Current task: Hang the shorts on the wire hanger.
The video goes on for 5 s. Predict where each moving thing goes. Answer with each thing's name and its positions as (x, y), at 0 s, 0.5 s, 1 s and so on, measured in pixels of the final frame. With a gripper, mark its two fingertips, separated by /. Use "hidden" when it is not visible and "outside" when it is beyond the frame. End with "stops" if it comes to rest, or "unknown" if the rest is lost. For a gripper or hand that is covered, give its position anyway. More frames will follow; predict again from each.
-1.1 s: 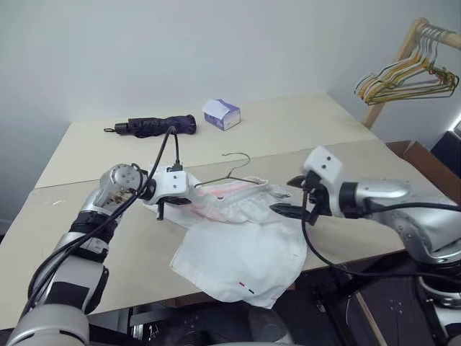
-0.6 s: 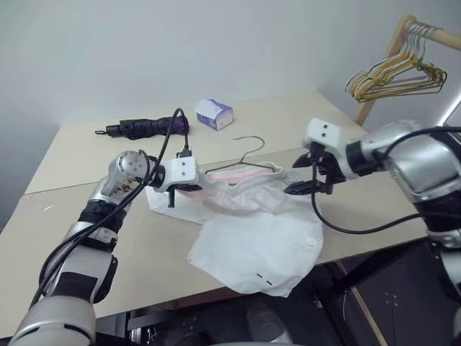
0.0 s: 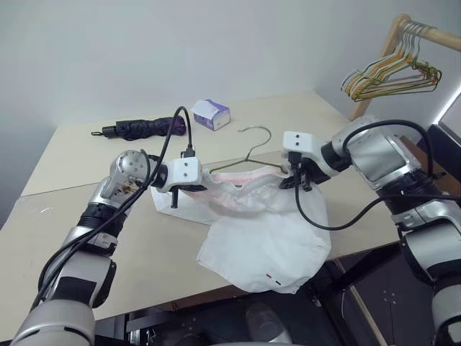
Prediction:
white shorts: (256, 223) (256, 223) (287, 212) (326, 199) (376, 194) (418, 197) (420, 208) (423, 219) (428, 230) (431, 243) (432, 259)
olive green wire hanger: (247, 161) (251, 156) (316, 149) (389, 144) hidden hidden hidden hidden hidden hidden hidden
left gripper: (207, 185)/(208, 189) (207, 168)/(214, 192) (224, 121)/(241, 149) (249, 74)/(273, 99) (258, 63)/(284, 90) (260, 68)/(286, 96) (260, 74)/(283, 105) (260, 81)/(280, 114) (263, 82)/(283, 116) (268, 81)/(289, 117) (270, 81)/(292, 118)
right gripper: (282, 181)/(279, 187) (282, 187)/(279, 192) (322, 185)/(319, 190) (368, 179)/(365, 185) outside outside outside outside outside outside outside

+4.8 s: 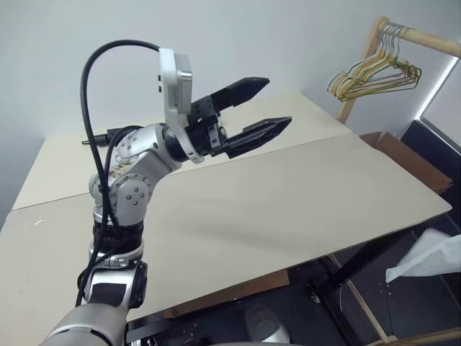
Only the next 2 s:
left gripper: (269, 80)/(292, 118) (270, 82)/(291, 119) (272, 84)/(291, 121) (239, 108)/(259, 141) (198, 138)/(217, 166)

